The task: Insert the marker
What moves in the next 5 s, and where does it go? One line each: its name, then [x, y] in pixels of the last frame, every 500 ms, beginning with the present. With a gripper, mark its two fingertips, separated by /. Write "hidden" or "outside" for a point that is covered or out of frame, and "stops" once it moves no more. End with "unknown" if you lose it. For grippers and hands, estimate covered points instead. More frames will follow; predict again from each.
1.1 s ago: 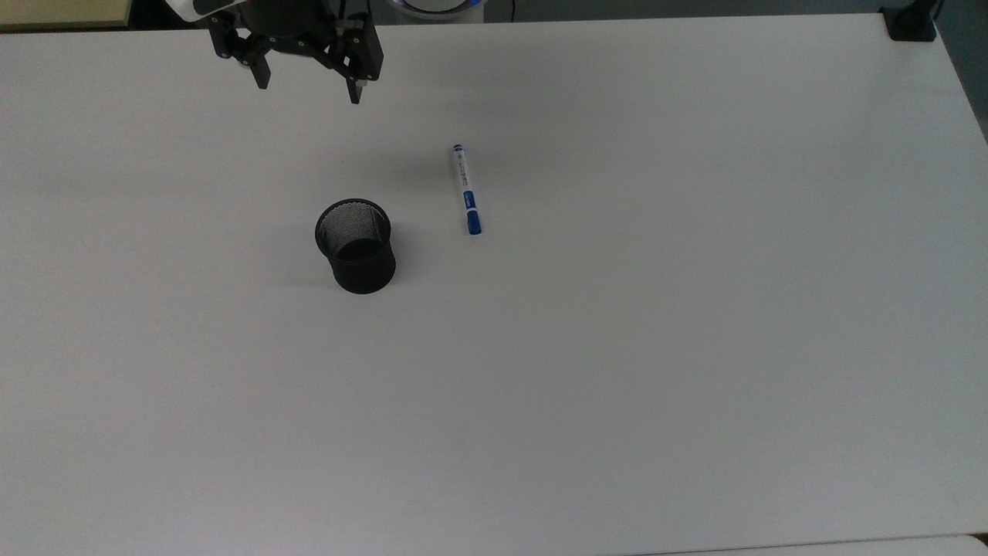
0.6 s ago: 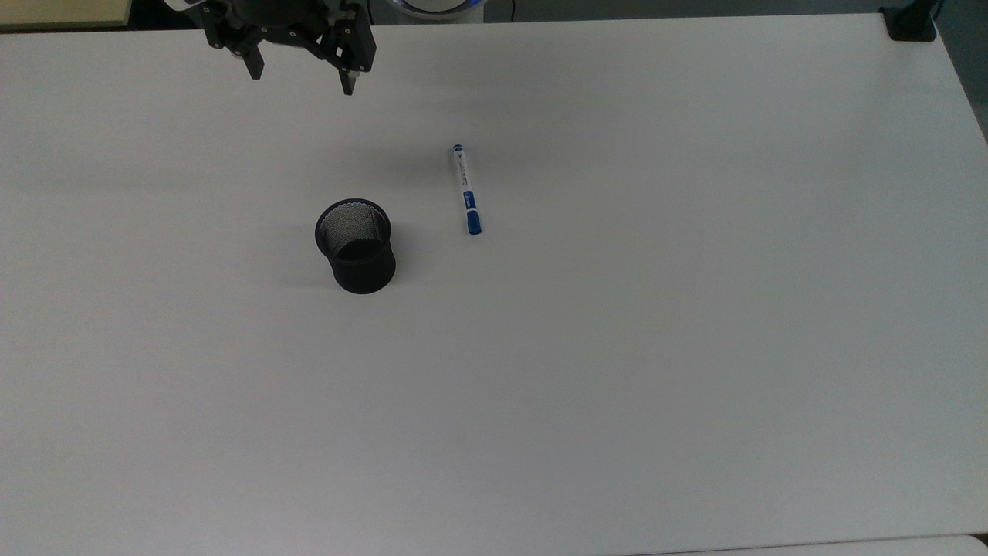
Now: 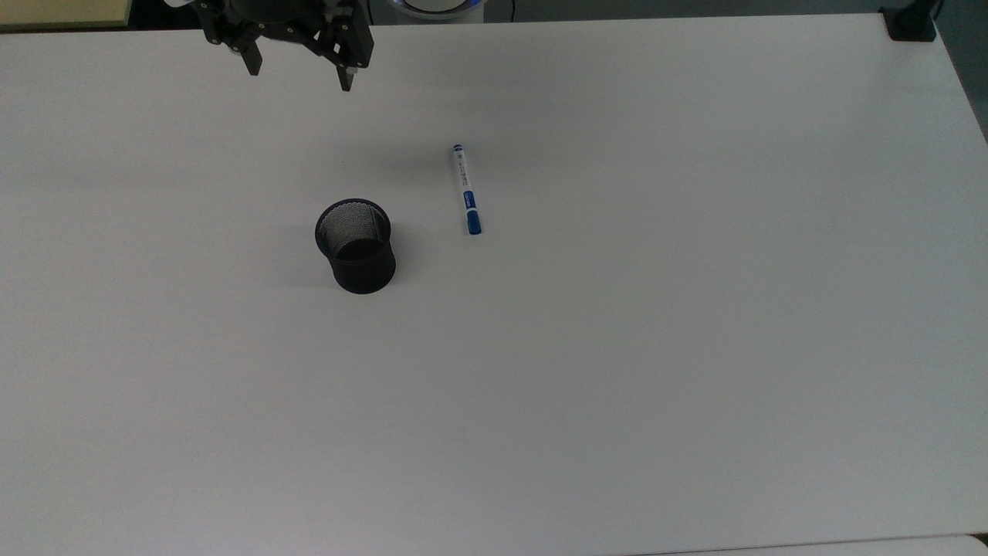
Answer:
blue and white marker: [466, 190] [466, 190] [466, 190] [466, 190] [466, 190] hidden hidden hidden hidden [301, 213] [313, 247]
gripper: [263, 71]/[345, 84] [284, 75]/[363, 85] [352, 140]/[427, 144] [404, 188]/[474, 187] [458, 221]/[518, 216] [480, 231]/[500, 230] [484, 231]/[495, 230] [457, 194]/[470, 194] [344, 193]/[358, 194] [279, 235]/[293, 238] [309, 267]/[323, 271]

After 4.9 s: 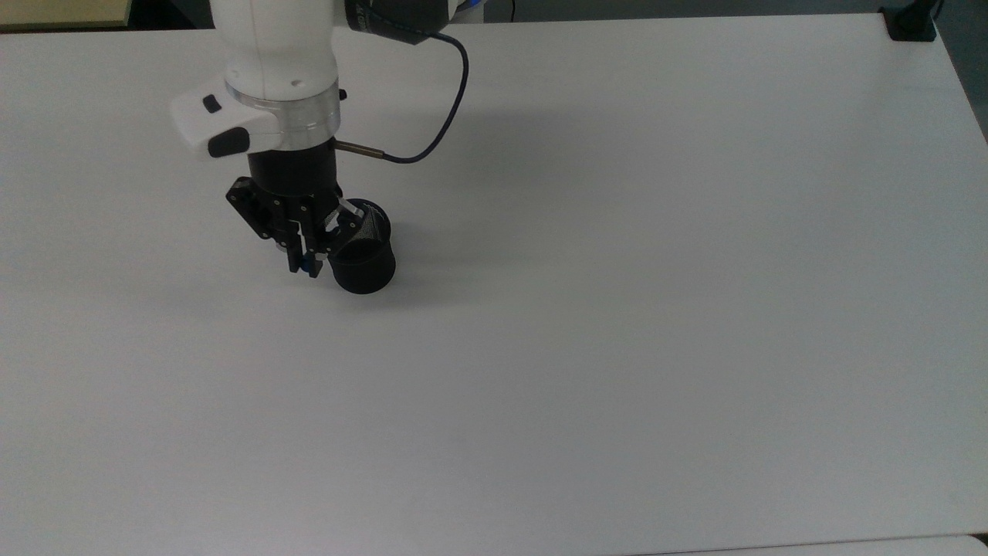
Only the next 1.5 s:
blue and white marker: [309, 247] [342, 250] [363, 239] [366, 236]
gripper: [300, 265]/[314, 269] [331, 271]/[345, 274] [307, 256]/[334, 263] [305, 188]/[381, 203]

